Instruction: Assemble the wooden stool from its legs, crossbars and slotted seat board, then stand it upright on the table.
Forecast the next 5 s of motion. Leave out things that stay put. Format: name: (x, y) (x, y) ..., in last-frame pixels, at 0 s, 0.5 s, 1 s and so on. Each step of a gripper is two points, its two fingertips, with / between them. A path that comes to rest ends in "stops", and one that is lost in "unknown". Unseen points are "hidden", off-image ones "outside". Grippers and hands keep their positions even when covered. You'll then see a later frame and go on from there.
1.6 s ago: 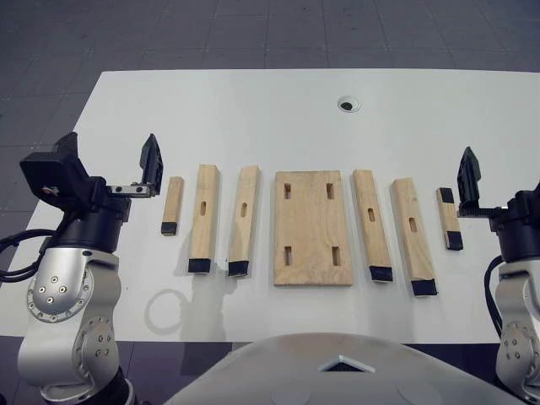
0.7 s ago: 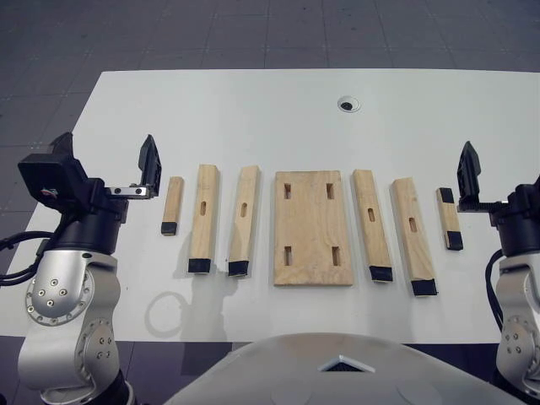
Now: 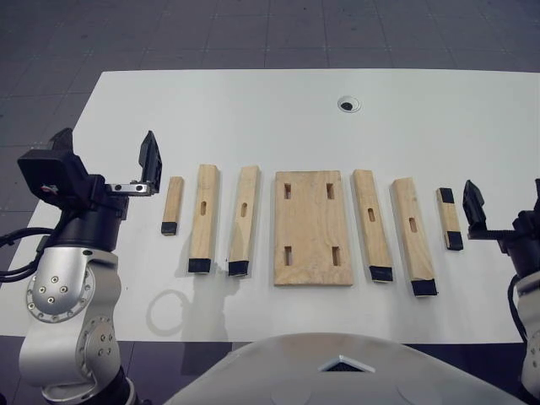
short wooden crossbar with two black ends: (450, 219) (450, 219) (450, 219) (450, 219) (454, 214) (463, 205) (469, 187) (398, 151) (329, 168) (302, 180) (289, 186)
left gripper: (70, 128)/(151, 130) (63, 126)/(146, 127) (59, 124)/(143, 125) (58, 123)/(142, 124) (58, 121)/(141, 123) (56, 119)/(140, 121) (61, 117)/(144, 119) (216, 139)/(263, 148) (282, 155)/(320, 162) (292, 153)/(324, 155) (304, 148)/(324, 146)
right gripper: (468, 180)/(537, 179) (448, 214)/(506, 211) (431, 229)/(482, 224) (423, 223)/(473, 216) (430, 215)/(475, 209) (446, 206)/(478, 202) (459, 190)/(479, 187) (386, 159)/(407, 149) (320, 183)/(339, 166) (294, 195)/(313, 178) (280, 199)/(300, 183)

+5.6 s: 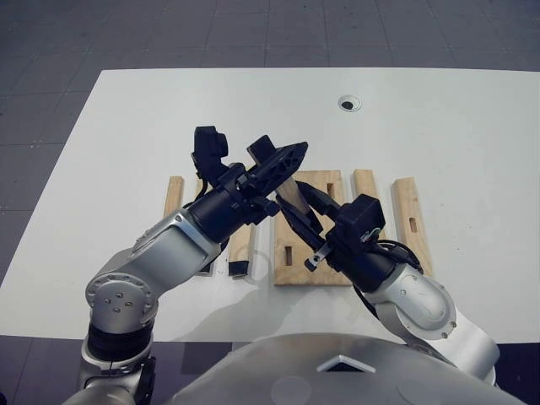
short wooden crossbar with two black ends: (285, 184) (286, 188) (291, 197) (266, 182) (211, 173) (178, 181) (183, 185) (181, 184) hidden hidden hidden
left gripper: (295, 145)/(307, 143) (297, 150)/(307, 149) (303, 159)/(315, 158) (277, 146)/(287, 147) (215, 137)/(224, 139) (177, 146)/(187, 147) (183, 154)/(194, 154) (183, 152)/(193, 152) (186, 154)/(195, 154) (189, 160)/(199, 160) (193, 169)/(202, 169)
right gripper: (276, 196)/(296, 181) (276, 199)/(296, 184) (276, 207)/(304, 182) (282, 213)/(326, 174) (364, 181)/(424, 159) (442, 148)/(511, 146) (438, 148)/(505, 145) (432, 150)/(499, 146) (432, 150)/(499, 146) (434, 147)/(502, 142) (436, 141)/(507, 137)

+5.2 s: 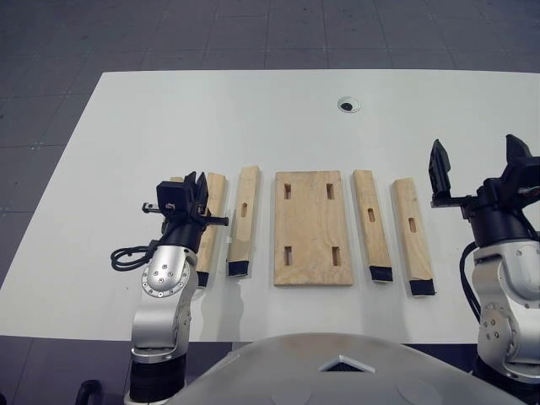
slotted wooden leg with black tip: (208, 230) (211, 228) (215, 226) (217, 226) stops
left gripper: (194, 172)/(203, 172) (197, 169)/(206, 169) (199, 165)/(209, 165) (200, 166)/(210, 166) (201, 167)/(210, 167) (202, 168)/(211, 168) (194, 171)/(216, 170) (178, 157)/(215, 155) (171, 110)/(214, 109) (136, 35)/(191, 35) (161, 73)/(209, 73)
right gripper: (437, 139)/(509, 134) (435, 139)/(506, 134) (432, 138)/(503, 133) (432, 138)/(503, 133) (433, 138)/(503, 133) (433, 138)/(504, 133) (433, 140)/(504, 135) (432, 141)/(503, 136) stops

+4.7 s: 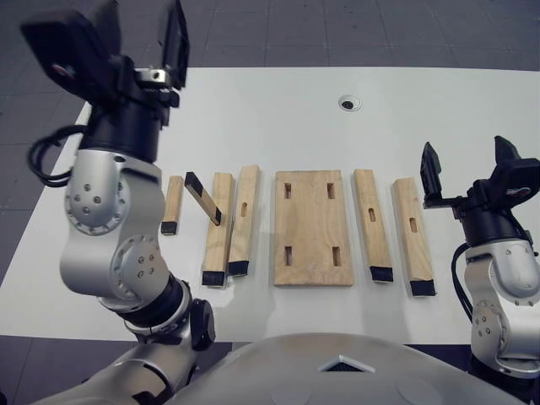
slotted wooden leg with black tip: (244, 220) (244, 220) (244, 220) (244, 220) (244, 220) (244, 219) (242, 213) (243, 212) (242, 211) (243, 209) (243, 207)
left gripper: (114, 0)/(176, 0) (193, 122)/(231, 121) (155, 90)/(207, 92) (170, 183)/(225, 191) (190, 265)/(240, 273) (179, 272)/(230, 275) (175, 265)/(226, 266) (193, 261)/(244, 263) (190, 261)/(242, 263) (183, 260)/(236, 261) (176, 259)/(229, 259)
right gripper: (428, 142)/(497, 136) (430, 139)/(500, 133) (430, 139)/(500, 133) (432, 138)/(503, 132) (434, 136)/(506, 130) (434, 135)/(506, 129) (434, 137)/(507, 131) (434, 138)/(507, 132) (434, 138)/(507, 132) (435, 136)/(508, 130) (435, 134)/(510, 128)

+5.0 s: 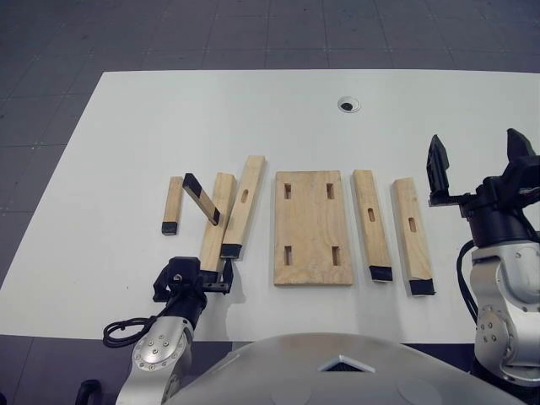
short wooden crossbar with two black ends: (202, 199) (202, 199) (200, 200) (154, 127) (159, 75) (215, 70) (271, 65) (281, 64) (286, 75) (306, 72) (323, 80)
slotted wooden leg with black tip: (216, 229) (216, 229) (215, 229) (197, 160) (228, 111) (299, 107) (370, 103) (385, 101) (387, 106) (389, 96) (385, 88)
left gripper: (176, 259)/(229, 259) (193, 257)/(229, 258) (196, 257)/(226, 258) (181, 208)/(213, 207) (199, 178)/(229, 183) (241, 183)/(269, 199) (284, 188)/(308, 214) (297, 189)/(320, 217) (292, 177)/(312, 209) (279, 173)/(301, 214) (279, 190)/(308, 242)
right gripper: (435, 134)/(510, 128) (435, 135)/(510, 129) (438, 133)/(514, 128) (440, 128)/(513, 123) (412, 140)/(468, 127) (367, 163)/(395, 137) (322, 187)/(322, 147) (310, 182)/(307, 153) (315, 179)/(312, 156) (328, 155)/(327, 137) (341, 135)/(341, 119)

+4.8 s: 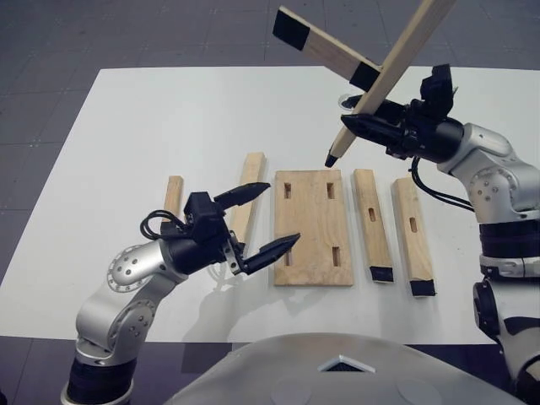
short wooden crossbar with two black ends: (327, 52) (317, 121) (301, 131) (303, 145) (309, 149) (305, 138) (304, 152) (305, 156) (305, 151) stops
slotted wooden leg with black tip: (391, 72) (375, 113) (353, 121) (354, 132) (361, 140) (356, 135) (356, 145) (358, 148) (358, 146) stops
wooden seat board with four slots: (311, 228) (311, 228) (311, 228) (311, 229) (310, 228) (301, 221) (303, 235) (305, 239) (304, 235) stops
left gripper: (271, 185)/(300, 235) (290, 198)/(319, 252) (296, 206)/(322, 261) (294, 209)/(321, 264) (294, 210)/(319, 265) (293, 209)/(319, 263) (293, 207)/(320, 261) (291, 205)/(318, 259) (289, 204)/(316, 256) (287, 202)/(316, 254) (287, 200)/(316, 252)
right gripper: (341, 117)/(342, 103) (340, 161)/(340, 143) (327, 165)/(327, 147) (328, 175)/(328, 157) (330, 181)/(330, 161) (324, 175)/(325, 158) (324, 188)/(323, 170) (326, 192)/(324, 173) (326, 189)/(325, 171) (329, 194)/(328, 173) (336, 208)/(337, 180)

